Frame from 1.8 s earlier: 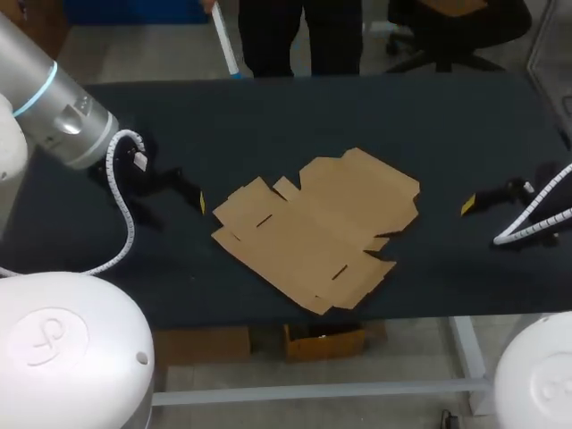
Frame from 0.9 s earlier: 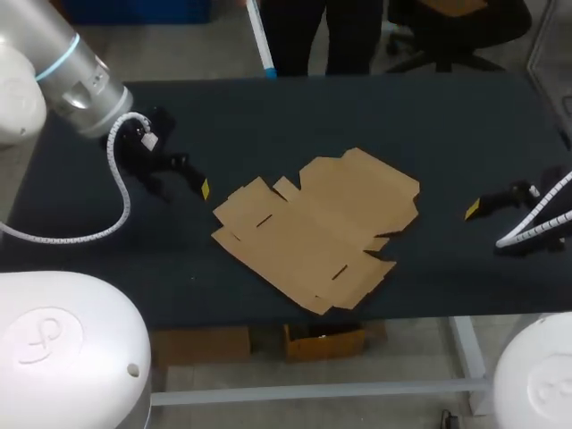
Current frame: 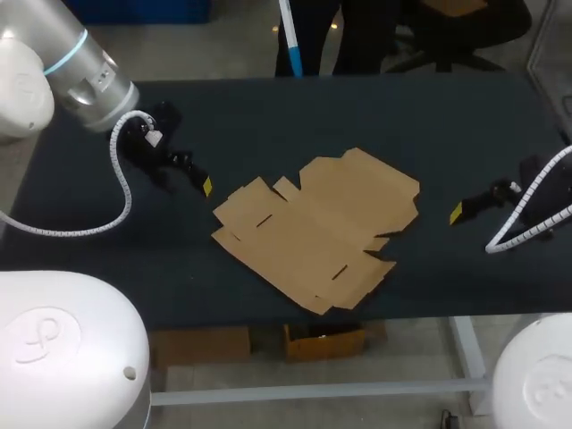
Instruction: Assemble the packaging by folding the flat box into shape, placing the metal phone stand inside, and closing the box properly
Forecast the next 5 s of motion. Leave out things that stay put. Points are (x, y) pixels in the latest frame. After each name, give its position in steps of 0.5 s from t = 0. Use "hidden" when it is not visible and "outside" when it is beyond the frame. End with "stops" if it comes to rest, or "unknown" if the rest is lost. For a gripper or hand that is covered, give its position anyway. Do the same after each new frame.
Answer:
flat brown cardboard box: (317, 229) (317, 229) (317, 229) (317, 229) (317, 229) (318, 230) (318, 229) (312, 222) stops
robot's left gripper: (187, 185) (202, 181) (215, 176) (222, 184) (227, 193) (234, 200) (232, 202) (222, 212) (219, 216) (215, 214) (215, 202)
robot's right gripper: (476, 233) (475, 239) (478, 243) (481, 244) (481, 243) (479, 243) (478, 243) stops

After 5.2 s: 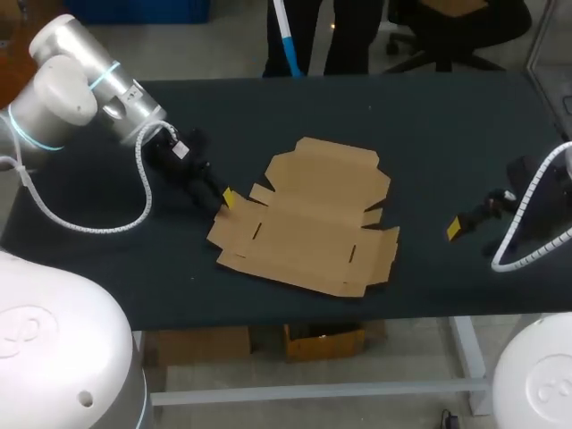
robot's left gripper: (219, 203) (227, 210) (229, 215) (224, 220) (221, 221) (220, 222) (220, 222) (220, 223) (221, 225) (216, 221) (203, 195)

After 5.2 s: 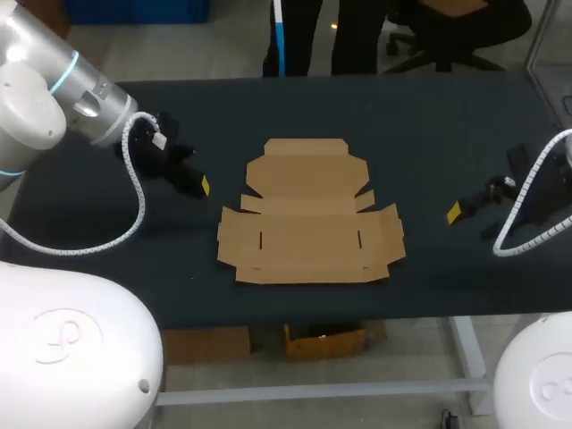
robot's left gripper: (200, 189) (197, 181) (195, 177) (196, 176) (200, 175) (209, 182) (213, 186) (215, 186) (221, 190) (229, 192) (230, 196)
robot's right gripper: (473, 226) (473, 208) (469, 192) (464, 189) (457, 186) (430, 187) (415, 188) (413, 187) (405, 187) (396, 192) (392, 196)

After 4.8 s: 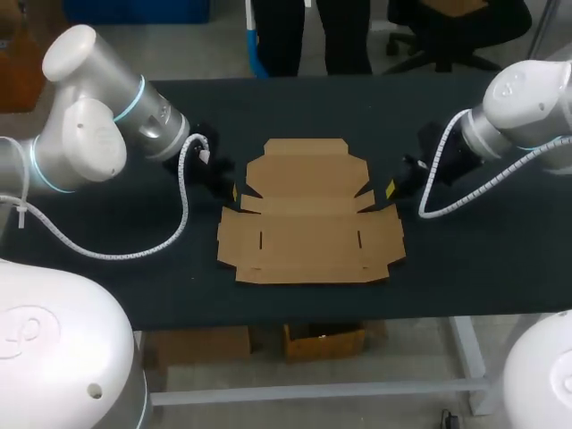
robot's left gripper: (230, 193) (231, 197) (233, 198) (236, 200) (239, 198) (244, 199) (252, 198) (259, 197) (263, 197) (269, 199) (272, 203)
robot's right gripper: (395, 194) (389, 198) (389, 200) (382, 200) (378, 202) (375, 201) (370, 200) (366, 201) (362, 199) (357, 201) (353, 205)

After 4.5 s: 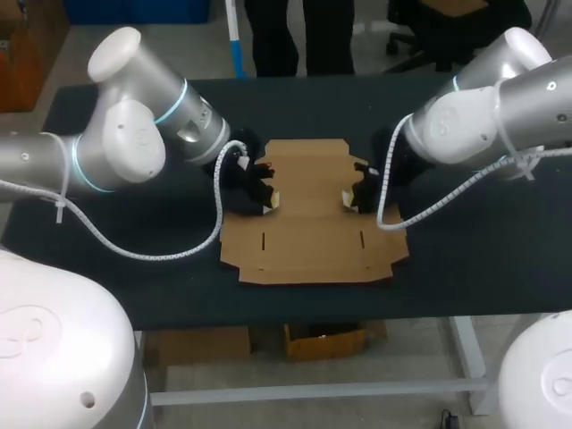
robot's left gripper: (269, 199) (272, 203) (274, 205) (270, 201) (251, 192) (238, 187) (224, 195) (213, 207) (210, 221) (199, 238) (198, 238)
robot's right gripper: (357, 201) (353, 205) (353, 207) (358, 199) (374, 194) (391, 192) (412, 196) (431, 206) (443, 220) (451, 235) (451, 235)

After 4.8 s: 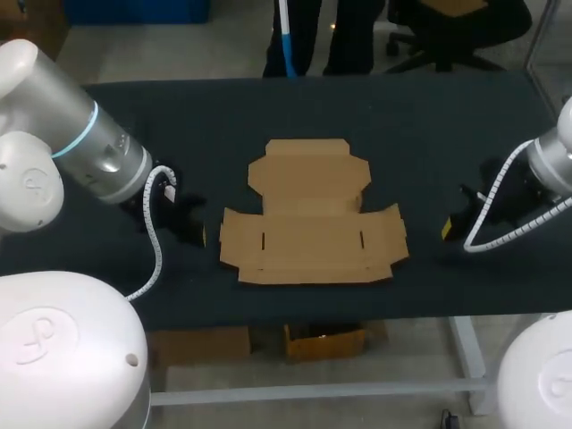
robot's left gripper: (198, 238) (198, 250) (198, 272) (206, 280) (210, 279) (213, 279) (220, 280) (225, 281) (228, 279) (230, 279) (233, 278)
robot's right gripper: (452, 235) (454, 246) (452, 263) (438, 270) (422, 275) (413, 279) (406, 281) (400, 281) (399, 276) (395, 273) (392, 270)

